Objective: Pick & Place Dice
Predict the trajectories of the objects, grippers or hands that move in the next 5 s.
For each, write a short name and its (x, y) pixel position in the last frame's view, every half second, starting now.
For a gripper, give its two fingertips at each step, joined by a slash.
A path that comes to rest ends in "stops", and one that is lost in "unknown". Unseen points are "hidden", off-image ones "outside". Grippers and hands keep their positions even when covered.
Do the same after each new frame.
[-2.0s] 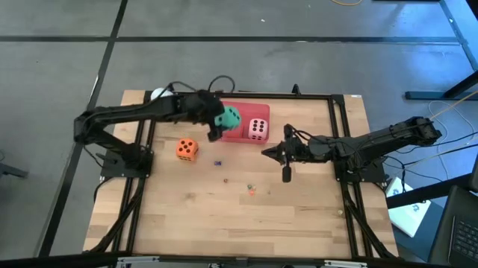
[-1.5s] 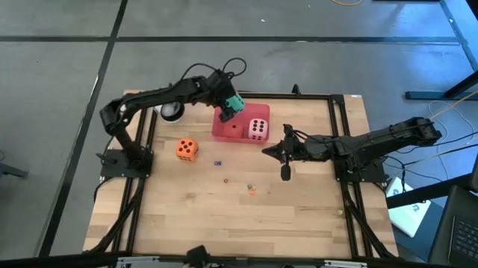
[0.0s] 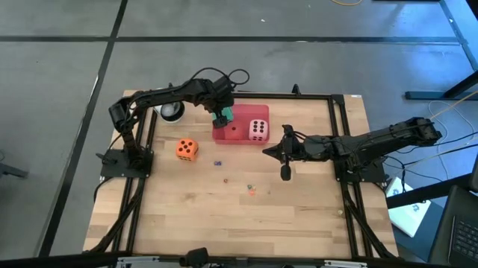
robot's left gripper: (219, 104)/(223, 119) (217, 105)/(221, 121) (224, 98)/(228, 115) (222, 99)/(227, 115) (197, 117)/(203, 134) (198, 121)/(204, 140) (185, 131)/(191, 149) (187, 132)/(189, 150) (187, 138)/(190, 155) (186, 135)/(186, 153) (185, 138)/(185, 155)

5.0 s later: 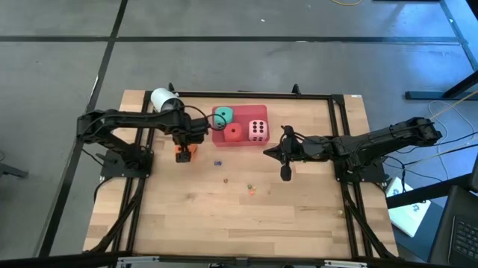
large orange die: (186, 150) (186, 150) (186, 150) (190, 147) (206, 129) (224, 118) (233, 115) (241, 112) (244, 113) (243, 117) (242, 120)
robot's left gripper: (185, 138)/(185, 155) (184, 137)/(185, 154) (184, 138)/(185, 153) (188, 135)/(189, 149) (202, 116)/(204, 131) (224, 101)/(225, 115) (239, 96)/(240, 110) (242, 99)/(243, 112) (240, 109)/(242, 121) (239, 110)/(243, 123) (237, 111)/(240, 126)

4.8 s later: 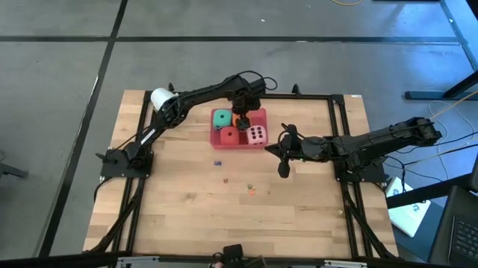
robot's left gripper: (238, 111)/(241, 125) (238, 107)/(240, 123) (236, 93)/(240, 111) (238, 94)/(242, 113) (233, 100)/(236, 121) (220, 116)/(222, 136) (218, 128)/(219, 148) (223, 127)/(225, 147) (223, 128)/(225, 147) (224, 129)/(225, 149) (227, 135)/(223, 155)
robot's right gripper: (265, 148)/(265, 148) (265, 149)/(265, 148) (265, 147)/(266, 146) (263, 144)/(263, 143) (263, 137)/(263, 137) stops

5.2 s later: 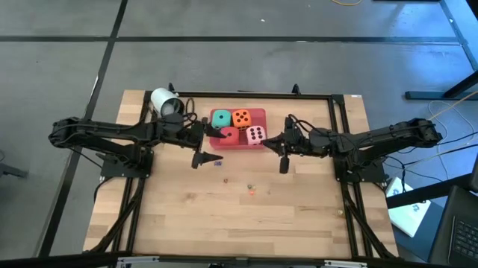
robot's left gripper: (226, 136)/(223, 156) (219, 145)/(219, 164) (214, 153)/(215, 168) (213, 160)/(214, 174) (214, 156)/(214, 170) (215, 158)/(215, 171) (218, 158)/(218, 171) (218, 156)/(218, 168) stops
robot's right gripper: (260, 142)/(261, 142) (257, 154)/(257, 153) (256, 159)/(256, 159) (254, 175)/(254, 174) (254, 182)/(252, 172) stops

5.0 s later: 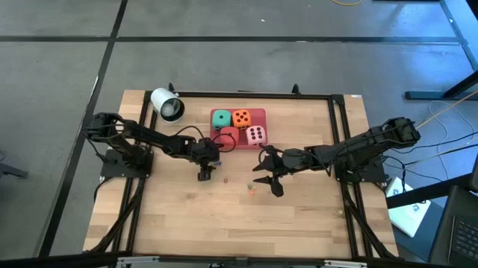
tiny blue die: (216, 163) (216, 163) (216, 163) (216, 163) (216, 163) (217, 161) (220, 159) (219, 155) (216, 149) (220, 150) (229, 151)
robot's left gripper: (216, 158)/(216, 167) (216, 159)/(216, 166) (216, 161)/(216, 164) (216, 162)/(216, 163) (216, 162)/(216, 163) (214, 160)/(214, 162) (221, 160)/(221, 161) (218, 152)/(218, 154) (214, 147)/(215, 149) (219, 148)/(219, 149) (229, 151)/(229, 152)
robot's right gripper: (253, 181)/(253, 171) (253, 181)/(253, 171) (253, 181)/(253, 171) (253, 181)/(253, 171) (254, 181)/(253, 171) (254, 181)/(253, 171) (253, 181)/(253, 171) (249, 175)/(250, 165) (244, 164)/(245, 156) (237, 158)/(236, 152) (233, 156)/(232, 149)

